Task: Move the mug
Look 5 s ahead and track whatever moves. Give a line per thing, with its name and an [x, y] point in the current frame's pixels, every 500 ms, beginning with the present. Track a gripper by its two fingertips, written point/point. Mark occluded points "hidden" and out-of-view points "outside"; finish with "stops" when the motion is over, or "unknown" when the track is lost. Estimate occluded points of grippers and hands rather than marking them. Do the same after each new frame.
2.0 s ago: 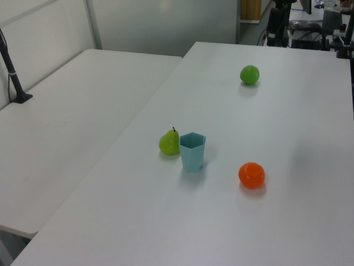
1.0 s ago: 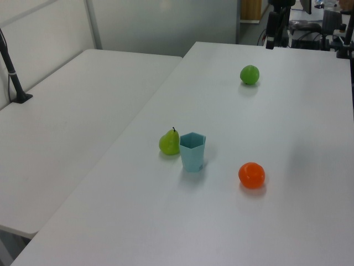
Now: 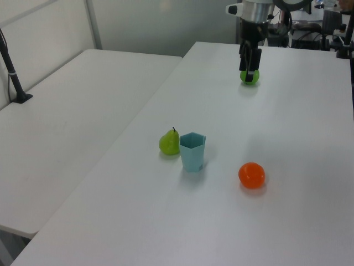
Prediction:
gripper: [243, 74]/[248, 85] [233, 86]/[231, 96] [231, 92]/[227, 102] [229, 93]/[227, 103] [222, 103]/[234, 117] [223, 103]/[237, 117] [216, 118]/[226, 128] [202, 127]/[213, 138] [196, 135]/[205, 146] [197, 140]/[201, 145] [196, 142]/[201, 146]

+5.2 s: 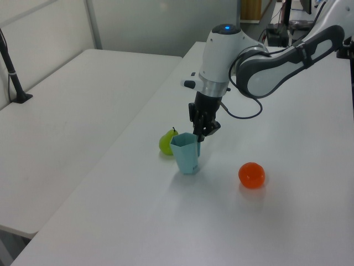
light blue hexagonal mug: [185, 153] [193, 136] [209, 112] [231, 93] [249, 89] [260, 102] [267, 108] stops
gripper: [196, 140]/[200, 145] [204, 125]/[208, 130] [224, 102]/[227, 107] [251, 74]/[251, 78] [269, 82]/[267, 86] [281, 100]/[279, 104] [286, 103]/[283, 107] [287, 106]/[284, 110] [287, 107]/[284, 112] [291, 103]/[283, 115] [293, 87]/[281, 103]

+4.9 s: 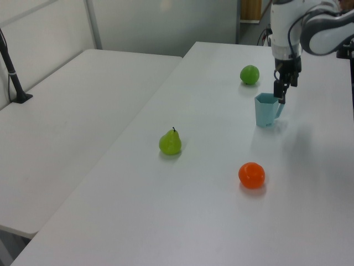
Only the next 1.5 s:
gripper: [293, 90]/[282, 106] [289, 56]/[276, 69] [290, 38]/[279, 48] [275, 28]/[268, 37]

